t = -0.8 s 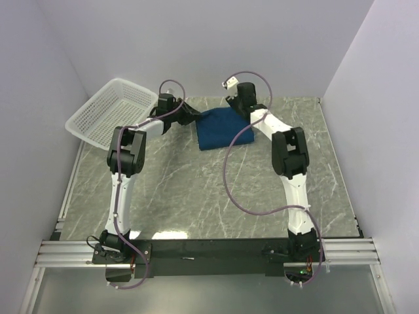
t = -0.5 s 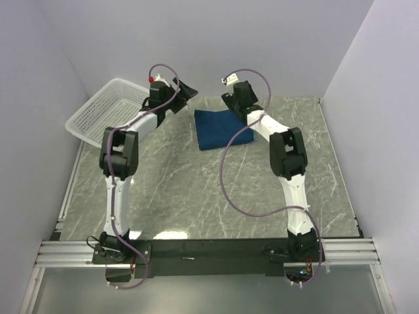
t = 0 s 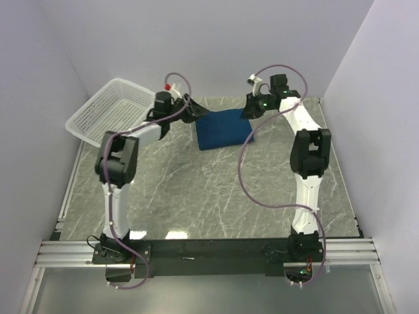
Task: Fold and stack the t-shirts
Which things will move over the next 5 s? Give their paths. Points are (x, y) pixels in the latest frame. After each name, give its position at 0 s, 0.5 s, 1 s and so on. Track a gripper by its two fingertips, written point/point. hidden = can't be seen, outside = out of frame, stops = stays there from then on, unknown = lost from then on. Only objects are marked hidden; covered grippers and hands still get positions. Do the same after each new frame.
folded blue t-shirt: (225, 129) (225, 129) (225, 129) (226, 129) (226, 130) (230, 130) (249, 131) (288, 133) stops
robot's left gripper: (205, 115)/(209, 111) (213, 120)/(216, 117) (199, 116)/(201, 112) (187, 103)/(193, 97) (158, 102)/(174, 97) (148, 137)/(162, 132) (152, 162)/(165, 159) (156, 170)/(167, 166) (148, 169)/(162, 163) (132, 162)/(150, 155) (133, 163)/(152, 157)
robot's right gripper: (239, 118)/(240, 118) (233, 136)/(233, 136) (235, 135)/(235, 135) (243, 128)/(248, 129) (247, 134)/(259, 136) (244, 142)/(247, 144) (273, 143)/(273, 143) (314, 142)/(326, 141) (309, 148)/(322, 142) (311, 147)/(336, 150) (314, 153)/(338, 162)

